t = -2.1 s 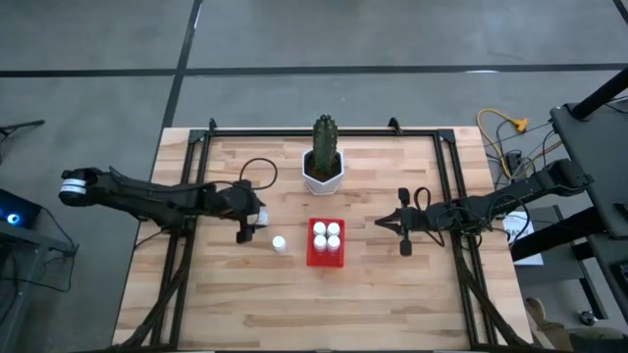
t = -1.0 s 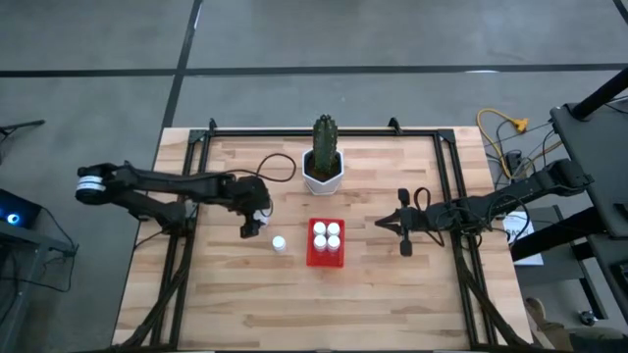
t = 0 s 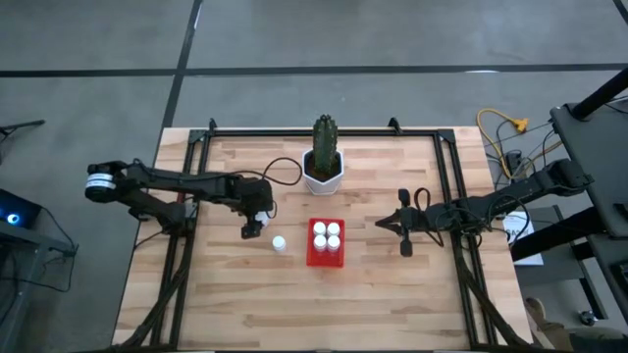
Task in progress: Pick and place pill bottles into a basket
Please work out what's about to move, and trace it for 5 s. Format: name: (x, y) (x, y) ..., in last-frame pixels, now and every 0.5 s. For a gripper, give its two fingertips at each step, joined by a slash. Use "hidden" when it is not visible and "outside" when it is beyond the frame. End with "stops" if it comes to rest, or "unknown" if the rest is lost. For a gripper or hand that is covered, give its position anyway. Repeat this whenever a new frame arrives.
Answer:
white pill bottle: (261, 219) (261, 218) (260, 217) (264, 216) (281, 220) (296, 232) (297, 233) (300, 236) (313, 247) (325, 249) (329, 252)
robot's left gripper: (267, 206)/(267, 224) (267, 208)/(266, 223) (267, 212)/(267, 220) (265, 207)/(265, 215) (282, 213)/(280, 222) (301, 224)/(297, 233) (300, 223)/(296, 233) (302, 225)/(298, 234) (316, 237)/(311, 246) (328, 240)/(323, 249) (333, 241)/(328, 250)

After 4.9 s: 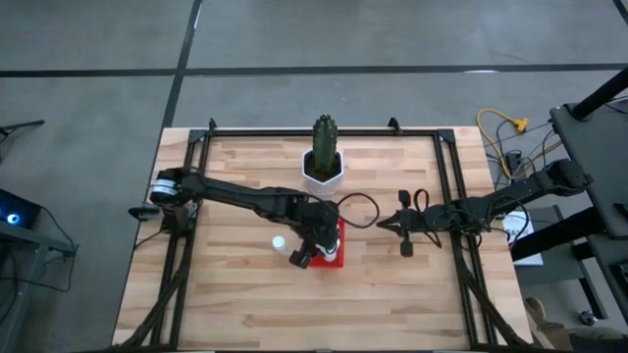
white pill bottle: (329, 252) (331, 254) (333, 255) (333, 256) (333, 254) (334, 252) (339, 249) (350, 246) (356, 244) (351, 246) (347, 247)
robot's left gripper: (332, 244)/(327, 253) (334, 243)/(329, 252) (336, 248)/(330, 256) (337, 249)/(332, 258) (338, 247)/(332, 256) (340, 242)/(334, 251) (342, 243)/(337, 252) (352, 235)/(346, 245) (357, 235)/(351, 244) (346, 241)/(341, 250) (342, 243)/(337, 252)

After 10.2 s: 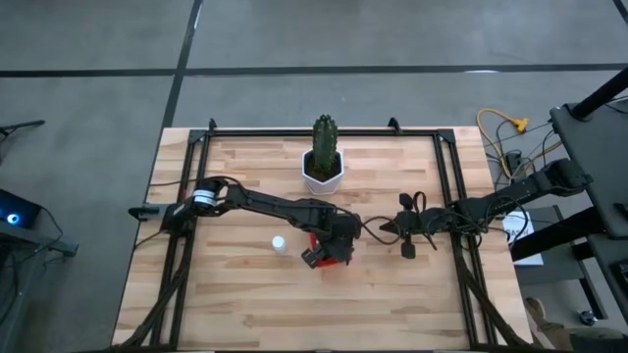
robot's left gripper: (345, 249)/(337, 256) (346, 247)/(336, 256) (349, 246)/(338, 255) (339, 230)/(329, 242) (314, 219)/(307, 233) (297, 220)/(293, 235) (281, 225)/(278, 239) (279, 233)/(275, 246) (282, 235)/(278, 248) (284, 236)/(281, 249) (287, 237)/(283, 250)

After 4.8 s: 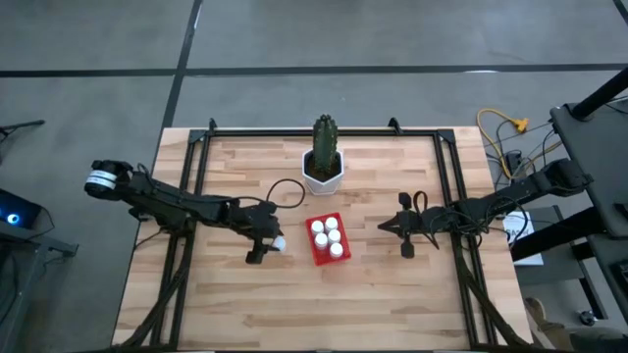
white pill bottle: (279, 244) (279, 244) (279, 244) (279, 244) (279, 244) (279, 244) (279, 244) (279, 244) (281, 243) (287, 241) (303, 258)
robot's left gripper: (286, 236)/(283, 250) (287, 237)/(284, 250) (285, 235)/(282, 249) (287, 238)/(284, 251) (288, 238)/(284, 252) (286, 238)/(283, 251) (286, 236)/(283, 249) (284, 238)/(282, 247) (284, 238)/(282, 247) (292, 235)/(289, 245) (307, 247)/(303, 258)

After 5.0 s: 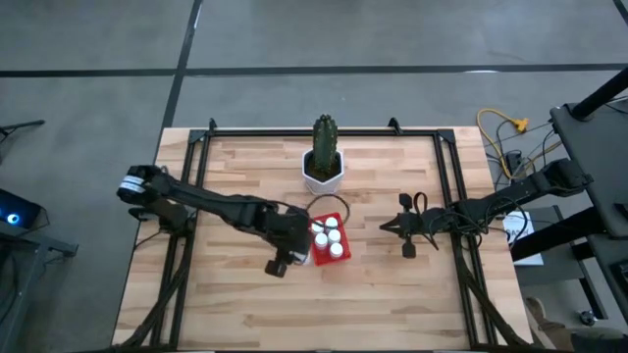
white pill bottle: (303, 258) (314, 258) (318, 251) (322, 252) stops
robot's left gripper: (307, 247)/(303, 258) (320, 247)/(315, 257) (323, 242)/(318, 251) (325, 243)/(320, 252) (327, 245)/(322, 254) (329, 246)/(323, 255) (330, 247)/(324, 256) (330, 246)/(323, 257) (325, 239)/(319, 250) (312, 222)/(308, 235) (282, 211)/(280, 225)
robot's right gripper: (379, 228)/(379, 228) (380, 228)/(380, 228) (380, 228)/(380, 228) (380, 228)/(380, 228) (380, 228)/(380, 228) (380, 228)/(380, 228) (380, 228)/(380, 228) (380, 228)/(380, 228) (380, 228)/(380, 228) (379, 222)/(379, 222) (385, 216)/(385, 216)

